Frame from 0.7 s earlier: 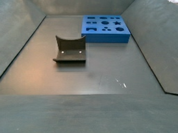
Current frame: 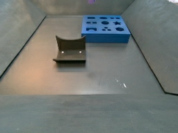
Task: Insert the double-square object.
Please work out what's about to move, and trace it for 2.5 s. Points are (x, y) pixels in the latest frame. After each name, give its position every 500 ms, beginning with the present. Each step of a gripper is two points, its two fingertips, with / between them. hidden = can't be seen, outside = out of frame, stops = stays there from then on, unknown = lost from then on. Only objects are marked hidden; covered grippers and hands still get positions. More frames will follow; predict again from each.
purple double-square peg: (92, 1) (92, 4) (92, 7) (92, 10) (92, 13) (93, 16)
robot gripper: outside outside (97, 3)/(96, 2) (96, 8)/(96, 6) (96, 12)/(96, 10) (96, 15)/(96, 13)

